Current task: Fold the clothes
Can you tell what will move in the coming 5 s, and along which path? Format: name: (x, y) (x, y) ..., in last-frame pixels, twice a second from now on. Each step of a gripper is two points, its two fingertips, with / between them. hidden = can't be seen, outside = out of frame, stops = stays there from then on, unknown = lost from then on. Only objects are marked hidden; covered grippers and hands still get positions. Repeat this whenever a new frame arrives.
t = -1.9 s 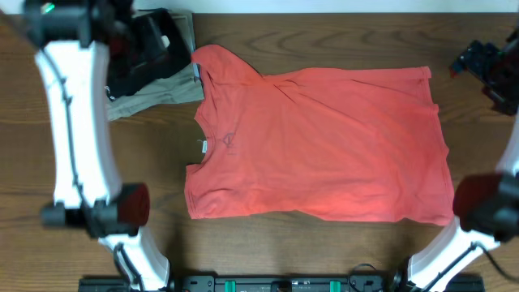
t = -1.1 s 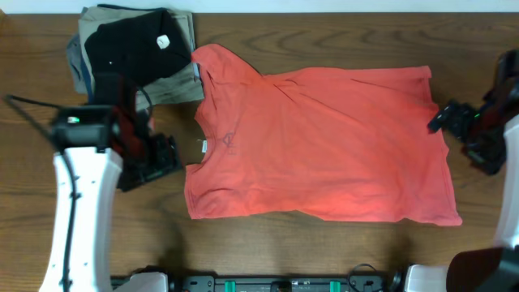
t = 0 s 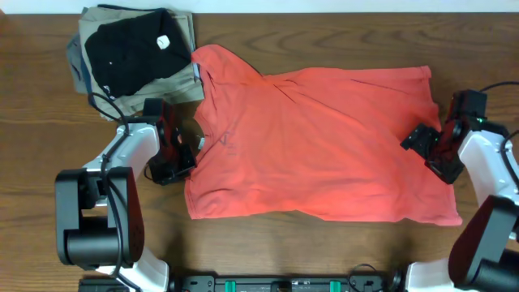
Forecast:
red t-shirt: (318, 143) (314, 140) (309, 140) (309, 140) (333, 139) (341, 139) (345, 140) stops
robot's left gripper: (187, 176)/(188, 176) (169, 138)/(169, 138) (148, 150)/(169, 140) (147, 169)/(177, 155) (147, 177)/(179, 164) (175, 176)/(207, 169) (194, 153)/(226, 148) (206, 60)/(240, 58) (219, 63)/(248, 62) (221, 56)/(247, 56) (226, 57)/(227, 57)
robot's right gripper: (406, 147)/(435, 171) (413, 149)/(440, 172) (413, 150)/(438, 173) (425, 158)/(425, 158) (475, 133)/(475, 133) (465, 117)/(491, 152) (419, 106)/(453, 133) (384, 111)/(419, 131) (375, 130)/(409, 148) stops

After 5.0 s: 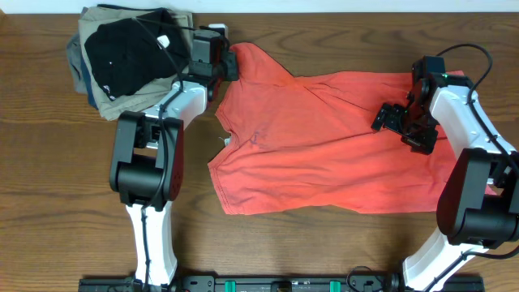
robot's left gripper: (226, 57)/(227, 57) (220, 55)/(220, 55) (214, 72)/(215, 72) (213, 87)/(214, 87) (213, 92)/(214, 92) stops
robot's right gripper: (375, 132)/(409, 149) (377, 129)/(411, 147) (398, 120)/(432, 141) (443, 64)/(479, 85) (445, 77)/(481, 94) (447, 74)/(471, 87) (441, 76)/(463, 89) (446, 76)/(460, 84) (450, 76)/(461, 82) (449, 76)/(465, 86) (459, 79)/(465, 83)

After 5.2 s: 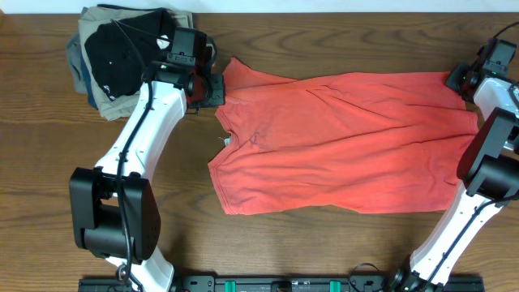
red t-shirt: (346, 142) (346, 142) (346, 142) (347, 146) (349, 150) stops
robot's left gripper: (212, 93)/(213, 93) (213, 93)/(213, 92) (210, 83)/(211, 83) (203, 95)/(204, 95) (201, 108)/(202, 108) (206, 139)/(207, 139) (201, 156)/(213, 154) (207, 138)/(210, 138) (233, 130)/(233, 130) (234, 130)/(235, 130) (199, 124)/(200, 124)
robot's right gripper: (461, 81)/(462, 82) (462, 82)/(462, 82) (472, 78)/(472, 78) (484, 71)/(484, 71) (506, 84)/(506, 84) (513, 97)/(513, 97) (508, 97)/(516, 104) (494, 92)/(505, 101) (467, 101)/(467, 101) (451, 118)/(451, 118) (448, 119)/(448, 119)

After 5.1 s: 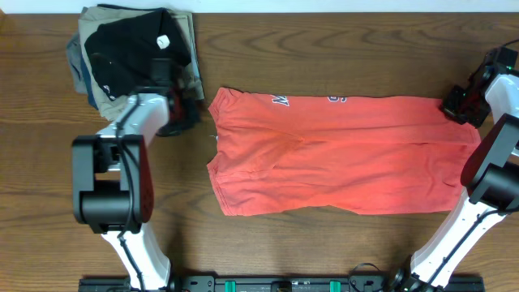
robot's left gripper: (186, 122)/(187, 122) (170, 125)/(171, 124) (142, 145)/(179, 130) (149, 184)/(188, 169) (200, 199)/(231, 190) (221, 213)/(248, 205) (230, 210)/(252, 203) (239, 206)/(239, 206) (230, 199)/(231, 199) stops
robot's right gripper: (449, 117)/(449, 117) (454, 103)/(454, 103) (468, 92)/(474, 96) (479, 99)/(484, 103) (442, 126)/(479, 156) (414, 156)/(446, 185) (416, 156)/(449, 184) (424, 157)/(456, 187) (469, 178)/(492, 217) (465, 206)/(477, 242) (472, 203)/(478, 225)

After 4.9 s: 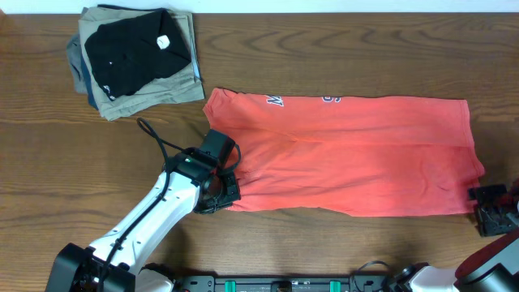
red t-shirt: (344, 154) (343, 155) (342, 155) (341, 152) (337, 137) (336, 134) stops
robot's left gripper: (227, 200)/(228, 200) (227, 200)/(228, 200) (226, 199)/(227, 199) (229, 178)/(230, 178) (224, 139)/(225, 139) (205, 142)/(237, 134) (231, 162)/(255, 157) (242, 160)/(265, 158) (245, 153)/(268, 149) (254, 155)/(276, 149) (266, 156)/(288, 150)
robot's right gripper: (472, 202)/(479, 226) (471, 205)/(476, 221) (472, 215)/(472, 215) (481, 191)/(481, 191) (482, 146)/(482, 146) (457, 117)/(472, 151) (430, 129)/(448, 163) (403, 136)/(428, 164) (385, 152)/(412, 177) (381, 160)/(409, 185) (382, 160)/(410, 185)

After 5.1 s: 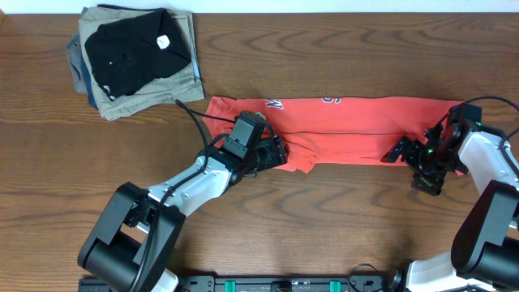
red t-shirt: (337, 132) (340, 132) (340, 132) (340, 132) (340, 132) (340, 132) (340, 132) (338, 133) (332, 137) (327, 147) (326, 160)
robot's left gripper: (267, 156)/(288, 150) (273, 156)/(292, 150) (272, 156)/(291, 150) (270, 167)/(290, 161) (272, 166)/(288, 161) (274, 166)/(286, 163) (278, 166)/(281, 165) (278, 164)/(278, 164) (259, 191)/(260, 190) (237, 219)/(238, 219) (224, 249)/(225, 249)
robot's right gripper: (383, 160)/(411, 184) (382, 162)/(410, 186) (382, 162)/(410, 186) (382, 163)/(409, 186) (381, 163)/(409, 187) (382, 163)/(410, 187) (383, 163)/(411, 186) (383, 163)/(411, 186) (384, 171)/(412, 195) (401, 161)/(431, 189) (432, 167)/(460, 201)

